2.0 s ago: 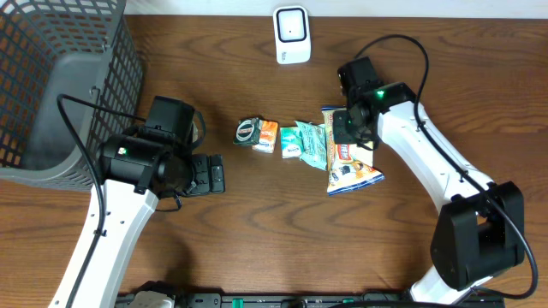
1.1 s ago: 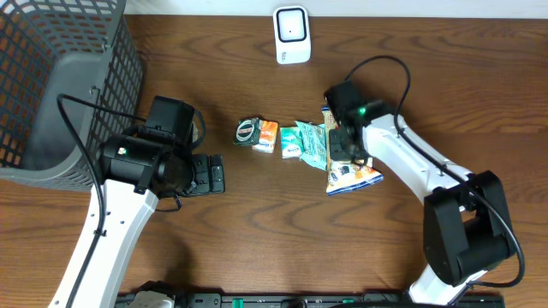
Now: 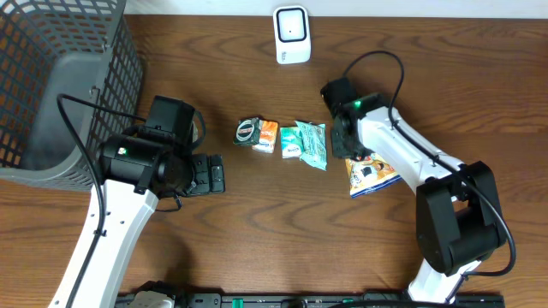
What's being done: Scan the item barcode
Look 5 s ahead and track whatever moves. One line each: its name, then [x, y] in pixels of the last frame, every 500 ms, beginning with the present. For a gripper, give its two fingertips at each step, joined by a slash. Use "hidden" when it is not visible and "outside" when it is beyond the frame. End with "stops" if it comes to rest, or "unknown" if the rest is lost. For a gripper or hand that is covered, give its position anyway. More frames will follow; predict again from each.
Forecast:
robot's right gripper: [354, 149]/[358, 149] [355, 135]/[357, 135] [355, 138]/[360, 137] [365, 150]/[367, 150] [357, 168]/[357, 168] [353, 125]/[356, 125] [359, 159]/[363, 159] [353, 156]/[354, 156] [361, 113]/[394, 111] [390, 97]/[433, 104] [391, 96]/[434, 96]

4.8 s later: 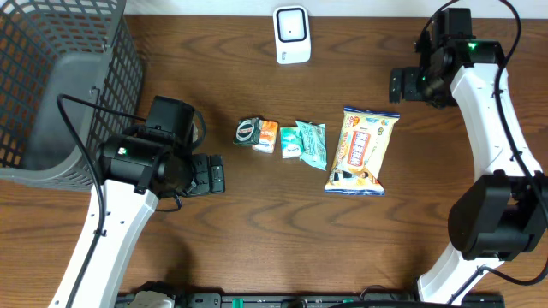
yellow and white snack bag: [361, 151] [361, 151] [361, 151] [359, 151] [355, 142] [394, 123] [401, 127] [379, 128] [360, 128] [368, 154] [368, 154]
robot's right gripper: [391, 94]/[434, 96] [392, 105]/[432, 105] [366, 132]/[396, 138] [346, 147]/[363, 150] [353, 143]/[353, 143] [407, 111]/[407, 111] [410, 117]/[410, 117] [360, 126]/[360, 126] [363, 120]/[363, 120] [373, 146]/[390, 150] [371, 128]/[371, 128]

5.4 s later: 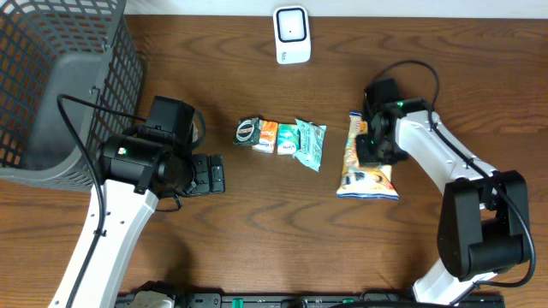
yellow and white snack bag: [369, 155] [387, 163] [387, 163] [387, 157] [360, 154] [346, 141] [340, 163] [353, 163] [355, 164] [357, 166] [365, 175]
robot's right gripper: [374, 161]/[374, 161] [374, 146]/[386, 146] [353, 165]/[375, 160] [370, 160]/[377, 159] [342, 152]/[343, 152] [339, 132]/[339, 132] [333, 156]/[333, 156] [373, 146]/[382, 153] [381, 142]/[382, 142] [360, 165]/[360, 165] [372, 164]/[375, 164]

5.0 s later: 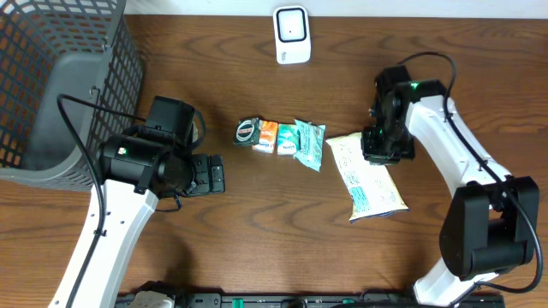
yellow and white snack bag: [365, 175] [363, 175] [358, 167] [358, 167] [358, 167] [358, 167] [358, 168] [359, 168] [359, 168] [358, 167] [354, 166]
robot's right gripper: [372, 163]/[374, 163] [360, 192]/[364, 192] [337, 155]/[342, 156] [348, 135]/[368, 134] [349, 142]/[363, 142] [364, 160]/[380, 160] [366, 191]/[374, 191] [368, 148]/[407, 154] [372, 154]/[406, 166] [363, 173]/[377, 179] [356, 170]/[371, 177]

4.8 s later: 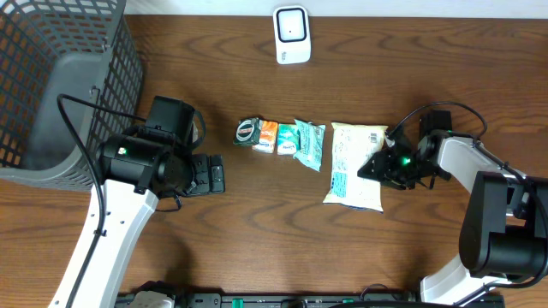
yellow and white snack bag: [355, 167] [351, 163] [353, 163] [343, 141] [322, 128] [295, 145] [279, 157] [280, 158] [282, 160] [285, 164] [287, 167]
robot's right gripper: [360, 174]/[371, 179] [353, 165]/[368, 173] [360, 170]/[360, 170] [359, 152]/[359, 152] [330, 135]/[330, 135] [294, 152]/[294, 152] [292, 162]/[292, 162] [293, 163]/[293, 163] [293, 164]/[293, 164] [298, 170]/[298, 170] [300, 171]/[300, 171]

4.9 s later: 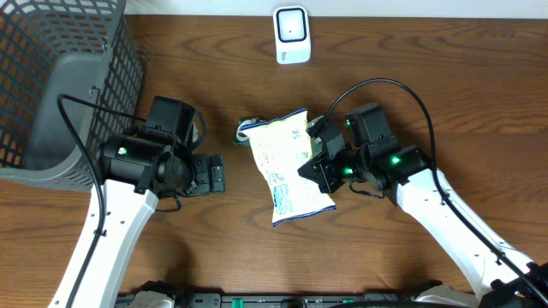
yellow and white snack bag: [287, 167] [286, 168] [284, 169] [286, 171] [311, 163] [367, 138] [389, 136] [371, 145] [342, 151] [337, 155] [347, 158]
robot's right gripper: [300, 171]/[300, 171] [300, 171]/[300, 171] [298, 173]/[298, 173] [296, 175]/[296, 175] [322, 169]/[322, 169] [389, 140]/[389, 140] [408, 152]/[408, 152] [380, 143]/[380, 143] [337, 150]/[337, 150] [340, 150]/[340, 150] [364, 158]/[365, 158]

